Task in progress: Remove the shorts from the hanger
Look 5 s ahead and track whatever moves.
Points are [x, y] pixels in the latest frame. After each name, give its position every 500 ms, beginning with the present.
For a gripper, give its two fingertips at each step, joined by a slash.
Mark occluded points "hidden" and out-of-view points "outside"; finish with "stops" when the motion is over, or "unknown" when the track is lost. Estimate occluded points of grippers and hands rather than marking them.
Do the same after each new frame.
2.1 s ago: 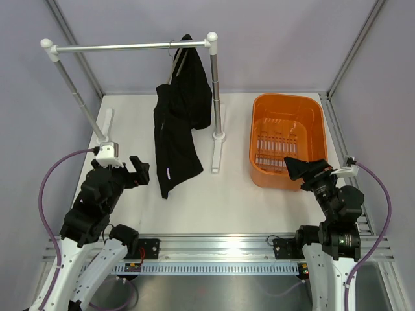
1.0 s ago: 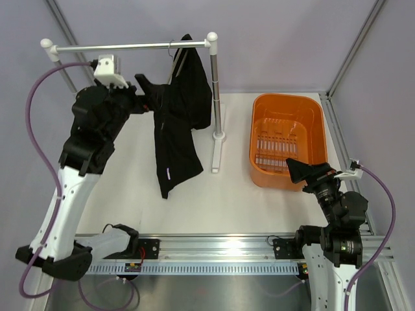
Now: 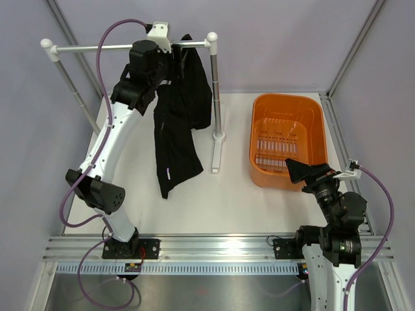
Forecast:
black shorts: [182, 119] [182, 119] [181, 118] [176, 125] [172, 146] [172, 176] [170, 183] stops
grey clothes hanger: [176, 74] [176, 74] [175, 74] [167, 85] [168, 116] [174, 157] [169, 166] stops
robot's left gripper: [167, 62]/[183, 63] [174, 64]/[177, 64] [174, 63]/[174, 63] [166, 68]/[166, 68] [168, 103]/[168, 103] [181, 149]/[181, 149] [172, 160]/[172, 160] [171, 164]/[171, 164] stops
robot's right gripper: [288, 159]/[300, 165] [288, 158]/[300, 164] [287, 158]/[300, 164] [287, 158]/[300, 164] [284, 157]/[296, 164] [275, 158]/[287, 162] [239, 148]/[255, 149] [207, 154]/[228, 151] [191, 156]/[211, 152] [188, 149]/[203, 147] [198, 146]/[198, 146]

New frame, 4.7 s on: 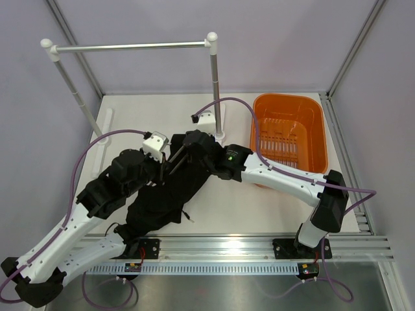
black shorts: [169, 183] [169, 183] [169, 183] [165, 183] [167, 183] [193, 200] [240, 151] [300, 114] [354, 130] [324, 105] [296, 131]
grey clothes hanger: [169, 168] [170, 165] [168, 160] [165, 141] [160, 115] [143, 97] [135, 109] [141, 125] [145, 137] [149, 146] [151, 148]
robot's left gripper: [170, 163]/[170, 164] [170, 163]/[170, 163] [168, 162]/[168, 162] [161, 144]/[162, 144] [157, 114]/[157, 114] [135, 94]/[135, 94] [132, 100]/[133, 100] [136, 117]/[136, 117] [143, 129]/[143, 128] [147, 137]/[147, 137] [151, 138]/[151, 138]
robot's right gripper: [191, 149]/[201, 148] [205, 139]/[205, 139] [205, 127]/[205, 127] [197, 146]/[197, 146] [189, 166]/[189, 166] [210, 163]/[210, 163] [266, 85]/[266, 85] [368, 24]/[368, 24] outside outside [331, 75]/[331, 75]

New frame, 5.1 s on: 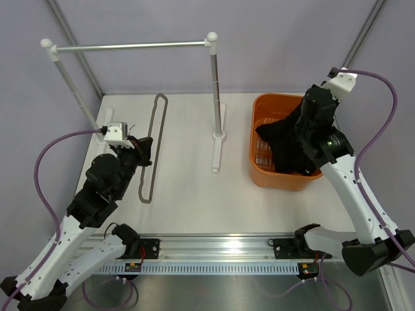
black shorts: [292, 141] [286, 145] [283, 146] stops
grey clothes hanger: [152, 148] [155, 138] [162, 123] [165, 103] [165, 89] [166, 81] [166, 77] [165, 76] [164, 79] [165, 77] [164, 82]
robot's left gripper: [151, 138]/[151, 138] [150, 130]/[151, 130] [164, 111]/[164, 111] [165, 86]/[166, 86] [168, 77]/[168, 77] [164, 67]/[165, 67] [167, 63]/[167, 63] [165, 68]/[169, 68] [155, 69]/[165, 70] [134, 84]/[149, 84] [141, 134]/[155, 135]
robot's right gripper: [324, 95]/[324, 95] [282, 120]/[302, 130] [285, 120]/[306, 130] [284, 129]/[305, 137] [283, 132]/[303, 139] [280, 135]/[300, 141] [276, 136]/[296, 142] [274, 138]/[294, 144] [274, 139]/[294, 144] [274, 142]/[294, 147] [273, 150]/[293, 153]

